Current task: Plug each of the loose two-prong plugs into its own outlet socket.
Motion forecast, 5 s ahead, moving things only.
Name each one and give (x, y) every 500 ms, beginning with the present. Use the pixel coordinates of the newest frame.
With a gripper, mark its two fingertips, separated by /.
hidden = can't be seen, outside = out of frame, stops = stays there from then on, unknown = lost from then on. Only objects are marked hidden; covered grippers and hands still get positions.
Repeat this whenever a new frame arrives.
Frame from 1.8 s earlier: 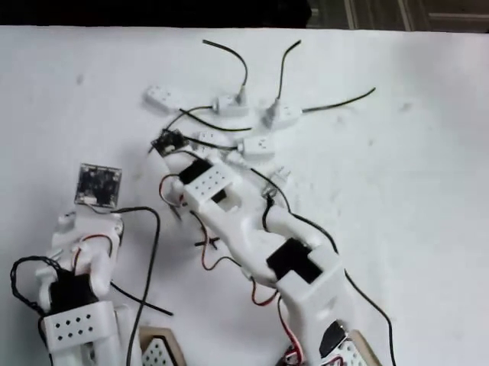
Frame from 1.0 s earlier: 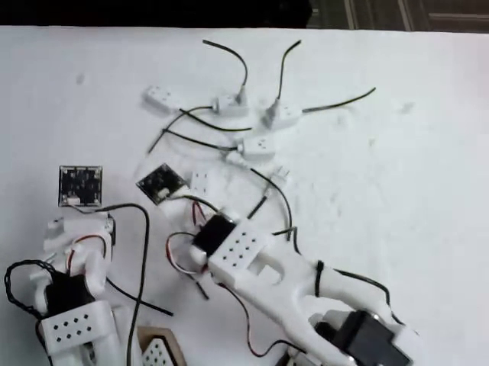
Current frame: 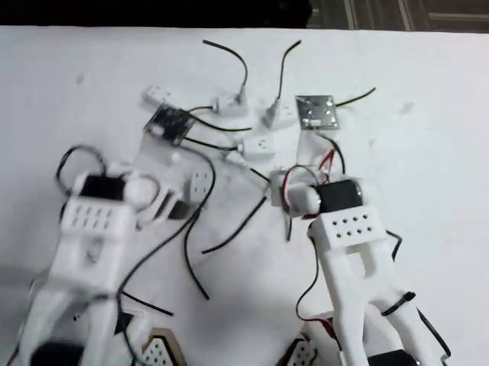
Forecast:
white outlet socket with black cord: (199, 188) (199, 188) hidden hidden hidden (195, 221) stops
white two-prong plug with black cord: (237, 159) (237, 159) (237, 159) (237, 159) (237, 159) (237, 159) (238, 160) (240, 162) (242, 164) (289, 181) (324, 202)
left gripper: (163, 197)/(191, 211) (183, 180)/(208, 194) (191, 181)/(214, 196) (192, 193)/(213, 210) (184, 202)/(205, 220) (143, 196)/(174, 212) (125, 202)/(160, 215) (124, 216)/(158, 226) (122, 230)/(155, 238) (116, 228)/(149, 232) (114, 227)/(148, 227)
right gripper: (289, 183)/(302, 182) (295, 186)/(308, 185) (300, 187)/(312, 186) (302, 187)/(315, 186) (301, 187)/(315, 186) (286, 191)/(303, 187) (281, 190)/(297, 186) (284, 186)/(295, 183) (287, 182)/(293, 180) (326, 192)/(332, 189) (354, 202)/(360, 199)

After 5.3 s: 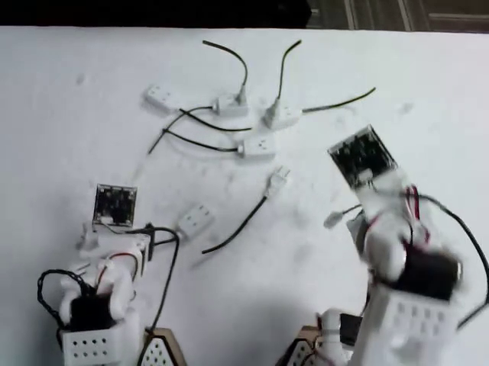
white two-prong plug with black cord: (333, 220) (296, 234) (270, 241) (270, 245) (270, 246) hidden hidden hidden hidden hidden hidden
left gripper: (116, 226)/(151, 226) (119, 231)/(154, 236) (121, 240)/(156, 249) (121, 240)/(156, 249) (121, 240)/(156, 249) (121, 240)/(156, 249) (121, 240)/(156, 249) (121, 240)/(156, 249) (121, 240)/(156, 249) (119, 234)/(154, 240) (118, 226)/(151, 229)
right gripper: (361, 208)/(366, 205) (315, 194)/(319, 189) (264, 187)/(274, 178) (275, 212)/(288, 199) (271, 242)/(286, 227) (265, 247)/(281, 233) (258, 247)/(276, 234) (259, 245)/(275, 233) (260, 243)/(274, 232) (261, 234)/(277, 224) (262, 223)/(280, 214)

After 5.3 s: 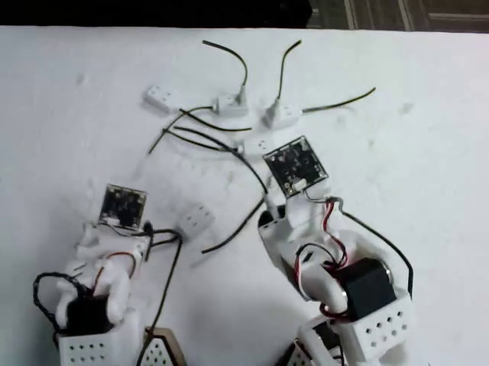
white two-prong plug with black cord: (274, 213) (242, 232) (225, 234) (219, 225) (212, 216) hidden hidden hidden hidden hidden hidden
left gripper: (117, 221)/(149, 222) (140, 176)/(172, 180) (132, 168)/(164, 170) (104, 183)/(136, 181) (76, 198)/(108, 192) (68, 207)/(100, 200) (72, 212)/(104, 206) (76, 217)/(109, 211) (81, 226)/(114, 221) (92, 247)/(124, 244) (96, 253)/(129, 253)
right gripper: (262, 217)/(282, 207) (231, 235)/(251, 223) (214, 237)/(233, 224) (206, 230)/(225, 217) (198, 222)/(216, 210) (195, 219)/(212, 207) stops

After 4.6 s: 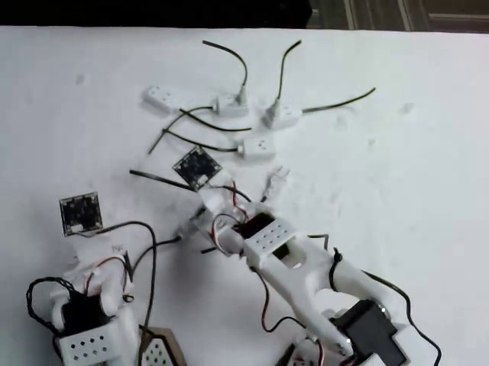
white outlet socket with black cord: (196, 222) (196, 222) (196, 222) (201, 213) (212, 165) (207, 107) (233, 88) (267, 81) (306, 88) hidden (291, 126)
white socket with inserted plug: (232, 104) (232, 104) (232, 104) (232, 104) (232, 104) hidden hidden (264, 98) (316, 93) (311, 85) (309, 82)
white socket with inserted plug: (283, 115) (283, 115) (283, 115) (283, 115) (283, 115) (283, 115) (283, 115) (283, 115) (283, 114) hidden (264, 111)
right gripper: (195, 220)/(210, 208) (195, 220)/(210, 208) (195, 220)/(210, 208) (200, 210)/(216, 199) (214, 161)/(230, 151) (213, 101)/(229, 92) (241, 87)/(257, 79) (277, 80)/(294, 75) (304, 84)/(322, 81) (252, 83)/(271, 76) (187, 120)/(205, 108)

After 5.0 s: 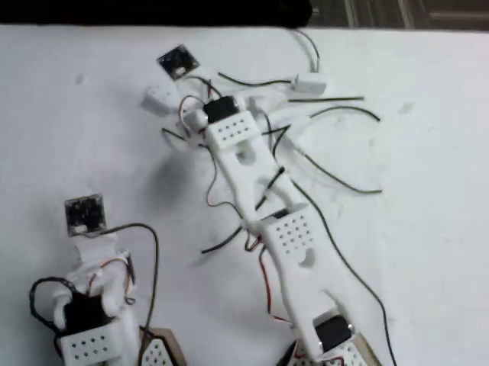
white outlet socket with black cord: (162, 99) (162, 99) (163, 99) (166, 101) (168, 105) (169, 109) (170, 111) hidden hidden hidden (225, 187)
right gripper: (187, 120)/(205, 108) (186, 122)/(203, 111) (186, 126)/(201, 114) (186, 124)/(193, 118) (185, 127)/(191, 122) (183, 132)/(189, 127) (185, 143)/(191, 138) (189, 165)/(195, 159) (194, 186)/(200, 181) (232, 193)/(236, 187) (254, 193)/(261, 185)

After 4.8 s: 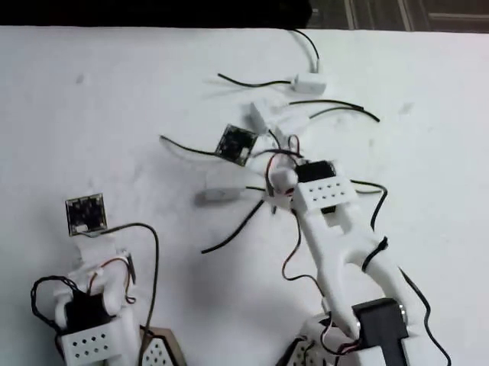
white outlet socket with black cord: (225, 187) (225, 187) (228, 194) (222, 212) stops
left gripper: (97, 254)/(129, 254) (97, 254)/(129, 254) (97, 254)/(129, 254) (97, 254)/(129, 254) (97, 254)/(129, 254) (97, 254)/(129, 254) (97, 254)/(129, 255) (98, 256)/(129, 258) (90, 256)/(120, 259) (77, 253)/(107, 258) (77, 250)/(107, 255)
right gripper: (267, 192)/(271, 185) (235, 194)/(245, 186) (228, 204)/(238, 194) (236, 212)/(246, 203) (253, 217)/(261, 207) (246, 228)/(254, 218) (230, 245)/(238, 234) (242, 241)/(251, 231) (247, 240)/(257, 231) stops

